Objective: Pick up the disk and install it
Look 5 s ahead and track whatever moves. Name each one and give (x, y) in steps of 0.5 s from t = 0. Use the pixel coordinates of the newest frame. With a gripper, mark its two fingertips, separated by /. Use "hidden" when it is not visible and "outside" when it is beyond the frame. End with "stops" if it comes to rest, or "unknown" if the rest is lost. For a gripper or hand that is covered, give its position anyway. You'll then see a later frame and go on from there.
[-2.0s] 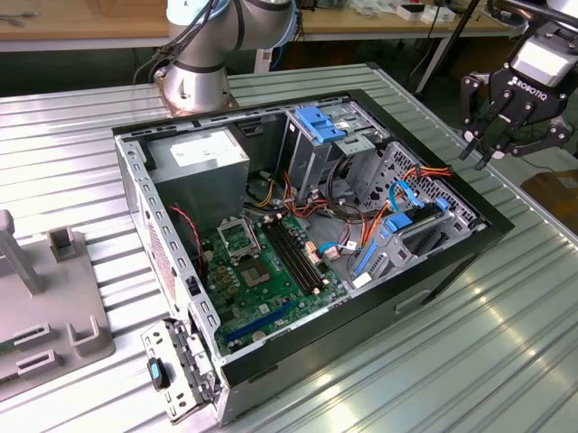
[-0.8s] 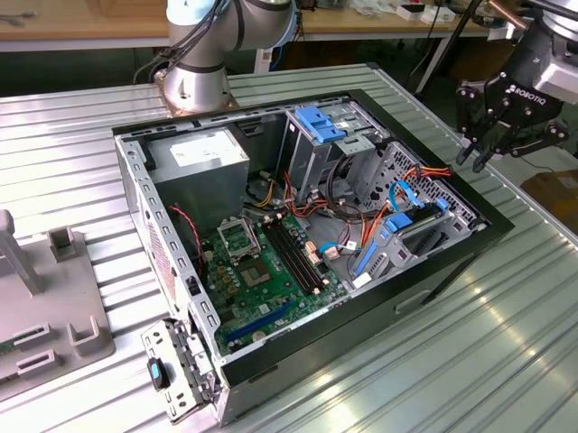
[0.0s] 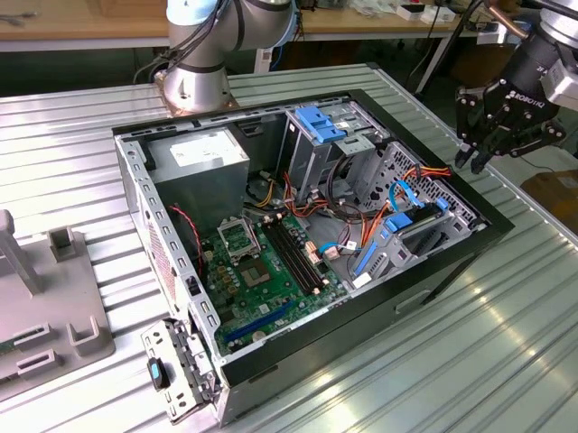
gripper: (463, 162)/(477, 166) (463, 165)/(477, 168) (461, 165)/(474, 168) (457, 164)/(471, 167) (456, 165)/(470, 168) (456, 165)/(470, 168) (456, 165)/(470, 168) (456, 166)/(469, 169) (453, 168)/(466, 172) stops

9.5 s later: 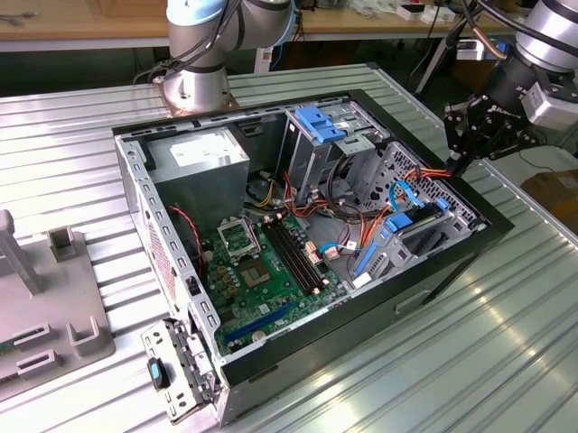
red and orange power cable: (416, 172) (416, 172) (416, 172) (416, 171) (415, 170) (414, 169) (413, 168) (413, 167) (413, 167) (408, 169) (402, 171)
gripper: (455, 168)/(458, 169) (452, 168)/(460, 170) (451, 170)/(459, 172) (453, 170)/(457, 171) (453, 170)/(457, 171) (453, 167)/(457, 168) (453, 164)/(457, 165) (451, 164)/(456, 165) (451, 164)/(456, 165) (446, 166)/(450, 167) (439, 168)/(443, 169)

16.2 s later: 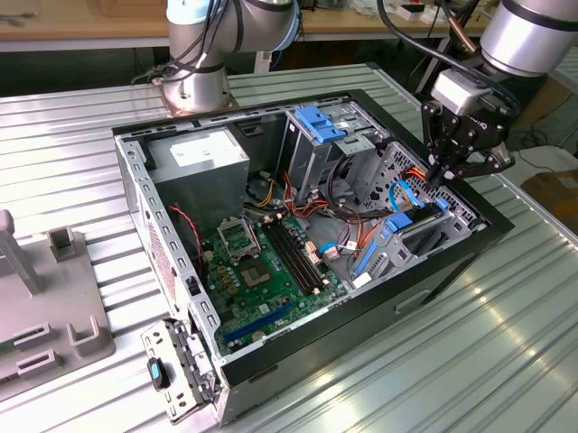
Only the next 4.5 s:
gripper: (435, 180)/(439, 183) (433, 186)/(436, 189) (436, 190)/(439, 193) (436, 191)/(439, 195) (436, 192)/(439, 195) (435, 192)/(439, 195) (436, 193)/(439, 196) (436, 194)/(439, 197) stops

